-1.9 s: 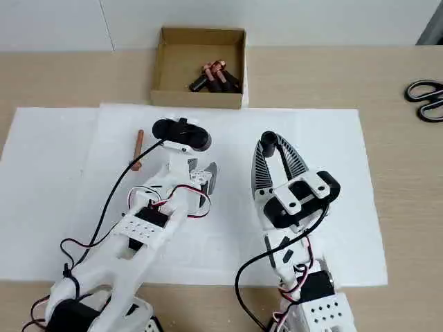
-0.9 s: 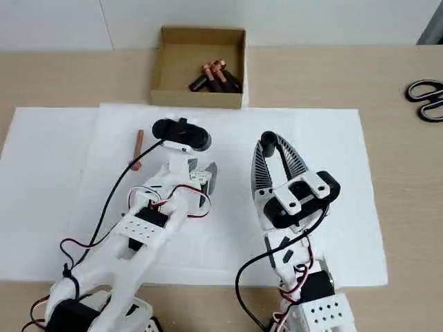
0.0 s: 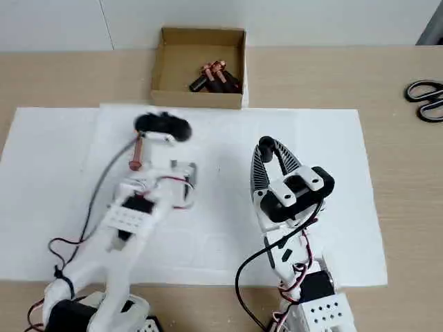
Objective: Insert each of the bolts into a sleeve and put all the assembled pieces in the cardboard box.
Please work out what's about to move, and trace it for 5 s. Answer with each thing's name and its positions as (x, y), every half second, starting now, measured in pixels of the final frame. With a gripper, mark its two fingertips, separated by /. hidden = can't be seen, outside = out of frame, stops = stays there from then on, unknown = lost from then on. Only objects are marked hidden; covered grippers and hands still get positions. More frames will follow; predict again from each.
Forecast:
copper bolt: (138, 150) (138, 150) (138, 150) (139, 150) (139, 133) (156, 157) (169, 184) (170, 191) (171, 194) (171, 192) (165, 186)
left gripper: (172, 160)/(194, 164) (130, 137)/(154, 138) (127, 144)/(150, 146) (134, 153)/(145, 155) (133, 137)/(140, 141) (148, 156)/(152, 163) (158, 180)/(162, 188) (157, 184)/(164, 195) (157, 187)/(164, 198) (159, 189)/(164, 198) (156, 185)/(162, 191)

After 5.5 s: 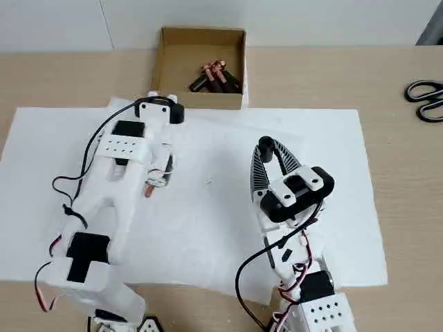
copper bolt: (154, 178) (153, 182) (152, 187) (151, 189) (150, 188) (153, 182) (166, 153) (203, 98) (228, 89) (252, 97) (265, 107)
left gripper: (151, 176)/(159, 179) (149, 180)/(160, 184) (147, 183)/(161, 189) (146, 183)/(162, 189) (147, 179)/(159, 183) (151, 173)/(159, 176) (164, 141)/(172, 143) (199, 92)/(210, 94) (224, 83)/(236, 85) (248, 91)/(262, 94) (262, 100)/(275, 104)

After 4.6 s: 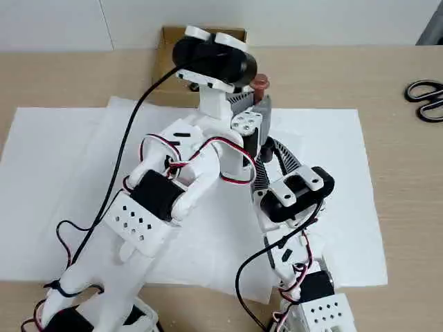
copper bolt: (258, 99) (266, 107) (269, 111) (269, 113) (269, 111) (270, 109) (271, 108) (269, 111) (266, 124) (265, 142) (267, 151)
left gripper: (253, 93)/(267, 96) (262, 101)/(275, 104) (265, 104)/(278, 108) (265, 108)/(279, 110) (265, 107)/(279, 109) (266, 106)/(279, 108) (266, 105)/(280, 107) (265, 108)/(279, 110) (262, 120)/(276, 122) (256, 129)/(274, 134) (220, 118)/(257, 128)

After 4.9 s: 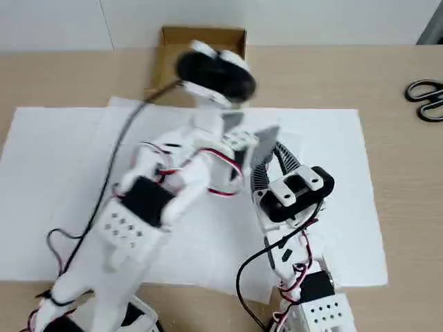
copper bolt: (267, 151) (267, 151) (267, 151) (267, 151) (266, 152) (267, 151) (270, 151) (269, 112) hidden hidden hidden
black sleeve: (267, 150) (267, 150) (267, 150) (267, 150) (266, 152) (267, 151) (270, 151) (269, 113) hidden hidden hidden
left gripper: (242, 113)/(279, 126) (133, 136)/(168, 138) (136, 142)/(169, 142) (129, 133)/(161, 129) (112, 169)/(144, 164) (108, 193)/(140, 188) stops
right gripper: (258, 145)/(274, 140) (258, 145)/(274, 140) (258, 145)/(274, 140) (258, 145)/(274, 140) (257, 147)/(273, 142) (258, 147)/(275, 141) (261, 146)/(278, 140) (259, 109)/(277, 104) (229, 65)/(245, 62) (221, 65)/(238, 61) (216, 64)/(238, 58)

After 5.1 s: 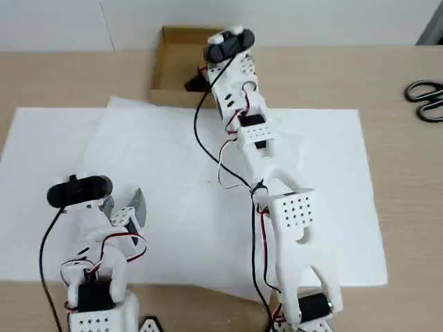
right gripper: (215, 63)/(238, 57) (223, 14)/(249, 6) (243, 75)/(270, 67) (263, 137)/(291, 128) (284, 199)/(311, 190) (287, 196)/(314, 189) (290, 194)/(316, 189) stops

